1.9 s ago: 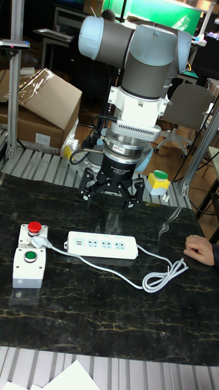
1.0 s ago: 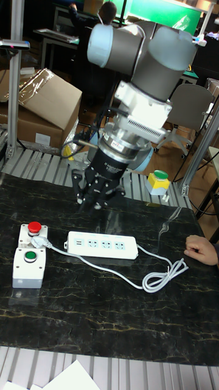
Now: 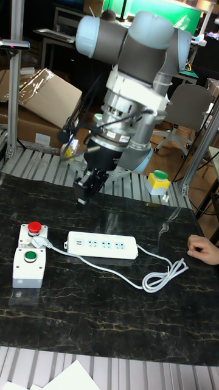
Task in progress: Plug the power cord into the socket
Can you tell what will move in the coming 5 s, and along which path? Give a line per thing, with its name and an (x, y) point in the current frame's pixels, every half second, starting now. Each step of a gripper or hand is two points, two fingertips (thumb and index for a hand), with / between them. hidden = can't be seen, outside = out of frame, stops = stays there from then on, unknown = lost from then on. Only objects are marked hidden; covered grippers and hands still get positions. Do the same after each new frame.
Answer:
black two-finger gripper: (79, 211)/(81, 208) (68, 209)/(70, 206) (62, 207)/(64, 205) (57, 203)/(59, 201) (55, 202)/(58, 200) (57, 205)/(59, 202) (55, 217)/(55, 214) (49, 233)/(49, 228) (44, 235)/(43, 227) (42, 239)/(41, 231) (40, 241)/(39, 233)
human hand on the left: (188, 253)/(190, 248) (187, 253)/(190, 248) (187, 253)/(190, 249) (180, 245)/(178, 241) (170, 241)/(168, 237) (157, 242)/(157, 239) (158, 240)/(157, 238) (159, 237)/(157, 239) stops

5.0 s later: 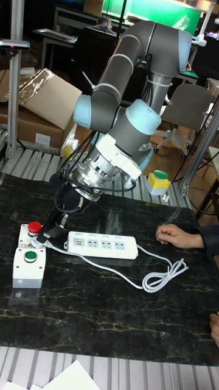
white power cord plug: (40, 242) (41, 242) (41, 242) (41, 242) (40, 243) (39, 243) (40, 244) (44, 244) (63, 240) (81, 236) (94, 238)
white power strip: (102, 245) (102, 245) (102, 245) (102, 245) (102, 245) (102, 245) (102, 245) (103, 247) (106, 256) (109, 265) (105, 267)
white box with green button: (29, 268) (29, 268) (29, 268) (29, 268) (29, 269) (29, 269) (29, 271) stops
black two-finger gripper: (40, 241)/(39, 233) (43, 240)/(41, 233) (43, 241)/(42, 234) (42, 243)/(41, 235) (41, 243)/(40, 236) (40, 244)/(39, 236) (40, 244)/(39, 238) (44, 244)/(44, 239) (62, 240)/(64, 235) (79, 235)/(84, 232) (91, 237)/(98, 234)
human hand on the left: (159, 236)/(157, 239) (159, 236)/(157, 239) (159, 236)/(157, 239) (159, 236)/(157, 239) (159, 236)/(157, 239) (159, 236)/(157, 239) (159, 236)/(157, 239) (158, 238)/(155, 239) (152, 247)/(142, 241) (147, 257)/(130, 242) (138, 261)/(120, 242)

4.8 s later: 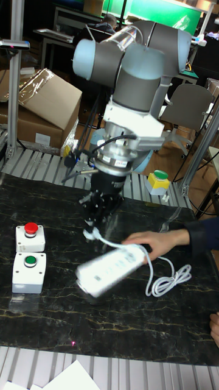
white power cord plug: (92, 234) (97, 245) (96, 253) (88, 256) (93, 255) (98, 256) (103, 258) (108, 259) (108, 260) (106, 262) (105, 263)
white power strip: (111, 270) (95, 262) (88, 261) (93, 269) (93, 265) (95, 265) (96, 266) (98, 266) (99, 267) stops
black two-finger gripper: (89, 233)/(95, 230) (94, 243)/(102, 241) (92, 252)/(101, 250) (84, 255)/(93, 254) (89, 254)/(99, 254) (94, 256)/(104, 255) (99, 257)/(109, 257) (104, 259)/(114, 259) (104, 260)/(113, 260) (102, 261)/(111, 261) (101, 261)/(111, 262)
human hand on the left: (144, 262)/(122, 243) (129, 260)/(116, 240) (125, 265)/(115, 245) (136, 275)/(121, 256) (132, 263)/(119, 249) (133, 264)/(120, 250) (135, 267)/(123, 252) (137, 271)/(125, 255) (138, 272)/(126, 256) stops

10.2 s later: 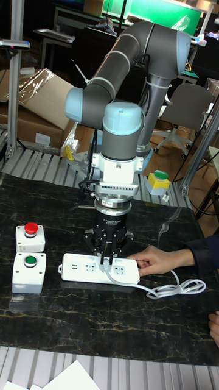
white power cord plug: (106, 265) (106, 265) (106, 265) (105, 263) (105, 259) (104, 258) (103, 259) (102, 260) stops
white power strip: (100, 269) (100, 269) (100, 269) (100, 267) (99, 264) (99, 262) (98, 262) stops
black two-finger gripper: (102, 264)/(111, 265) (102, 264)/(111, 265) (102, 265)/(111, 265) (101, 262)/(111, 262) (101, 258)/(110, 258) (100, 255)/(110, 256) (98, 254)/(111, 254) (96, 253)/(112, 253) (104, 253)/(108, 254) (105, 255)/(107, 255) (104, 257)/(107, 257)
human hand on the left: (139, 273)/(127, 257) (139, 273)/(127, 257) (139, 273)/(127, 257) (139, 272)/(127, 256) (138, 270)/(127, 255) (137, 269)/(126, 254) (136, 269)/(125, 253) stops

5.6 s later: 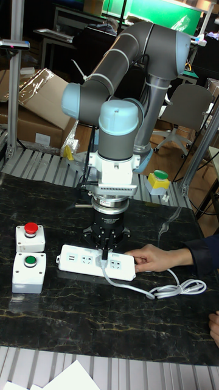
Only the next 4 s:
black two-finger gripper: (103, 259)/(106, 260) (103, 260)/(106, 260) (101, 255)/(108, 256) (98, 250)/(110, 251) (96, 248)/(111, 250) (96, 249)/(111, 251) (96, 253)/(111, 254) (96, 258)/(111, 259) (96, 262)/(111, 264)

